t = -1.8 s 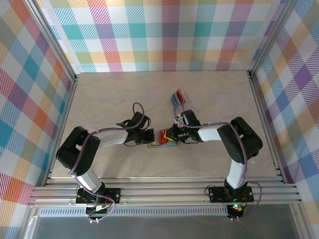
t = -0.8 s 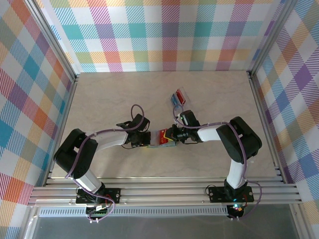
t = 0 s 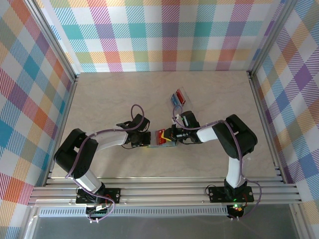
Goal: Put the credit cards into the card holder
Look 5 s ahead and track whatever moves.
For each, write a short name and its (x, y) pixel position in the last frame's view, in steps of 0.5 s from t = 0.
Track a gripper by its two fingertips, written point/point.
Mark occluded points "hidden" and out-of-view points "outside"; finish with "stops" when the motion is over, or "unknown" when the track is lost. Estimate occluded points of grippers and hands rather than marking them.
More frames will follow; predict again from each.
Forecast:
robot's right gripper: (162, 137)/(162, 137) (161, 136)/(161, 137) (160, 135)/(163, 137) (162, 137)/(167, 138) (163, 137)/(168, 138) (166, 137)/(168, 138) (164, 137)/(166, 137) (160, 138)/(162, 138) (166, 133)/(171, 132) stops

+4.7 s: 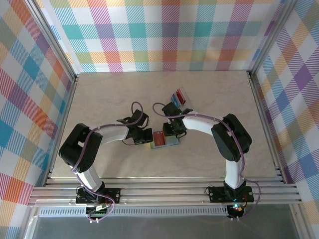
red credit card: (159, 138) (158, 139) (158, 139) (157, 139) (157, 139) (155, 139) stops
robot's left gripper: (151, 141)/(151, 140) (151, 141)/(151, 140) (151, 141)/(152, 140) (151, 141)/(152, 141) (151, 141)/(152, 141) (151, 141)/(152, 140) (145, 141)/(148, 140) (140, 141)/(144, 139) (135, 135)/(141, 132) (134, 134)/(141, 130) (136, 132)/(143, 129)
robot's right gripper: (167, 133)/(173, 132) (168, 133)/(168, 133) (167, 134)/(167, 134) (158, 137)/(163, 136) (159, 145)/(166, 145) (153, 138)/(160, 137) (148, 138)/(156, 138) (147, 139)/(154, 138) (148, 137)/(156, 136) (164, 107)/(173, 108) (178, 83)/(186, 85)

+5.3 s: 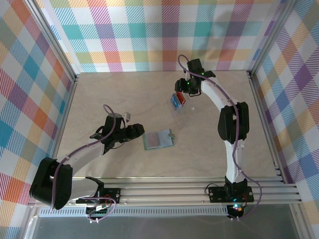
robot's right gripper: (178, 89)/(185, 90) (175, 91)/(183, 91) (174, 92)/(181, 91) (173, 92)/(181, 92) (174, 92)/(182, 91) (175, 92)/(183, 91) (175, 95)/(183, 93) (172, 96)/(179, 95) (172, 97)/(178, 97) (174, 96)/(179, 96) (175, 95)/(179, 96)

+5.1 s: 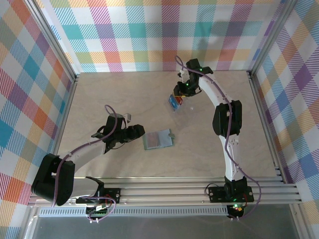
red credit card: (178, 97) (178, 97) (179, 96) (180, 96) (181, 95) (180, 95) (179, 96) (178, 95) (178, 94) (179, 93) (184, 90)
robot's right gripper: (175, 95)/(179, 96) (176, 95)/(179, 95) (178, 94)/(179, 94) (181, 93)/(181, 93) (183, 91)/(184, 91) (183, 91)/(183, 91) (181, 93)/(181, 93) (178, 94)/(180, 94) (178, 93)/(179, 93) (180, 92)/(180, 92) (189, 83)/(189, 83)

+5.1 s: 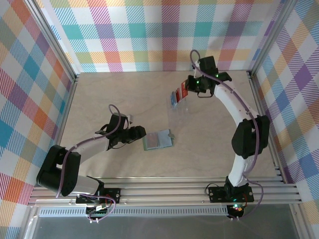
red credit card: (184, 89) (168, 129) (165, 135) (163, 138) (163, 141) (164, 144) (165, 145) (165, 146) stops
robot's left gripper: (139, 136)/(145, 133) (146, 138)/(147, 137) stops
robot's right gripper: (186, 87)/(186, 87) (170, 126)/(170, 126) (166, 132)/(166, 132) (165, 134)/(165, 134) (165, 138)/(165, 138) (167, 142)/(167, 142) (167, 142)/(167, 142) (166, 142)/(166, 143) stops

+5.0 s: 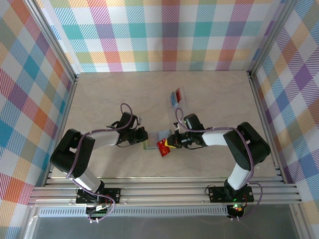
red credit card: (163, 147) (163, 148) (163, 147) (161, 144) (158, 139) (156, 138) (153, 137) stops
robot's right gripper: (165, 145)/(165, 145) (165, 145)/(166, 145) (165, 145)/(165, 145) (163, 142)/(163, 142) (161, 137)/(161, 137) (159, 134)/(159, 134) (155, 136)/(155, 136) (153, 135)/(154, 136) (153, 136)/(157, 137) (162, 131)/(165, 131) (161, 134)/(166, 133)

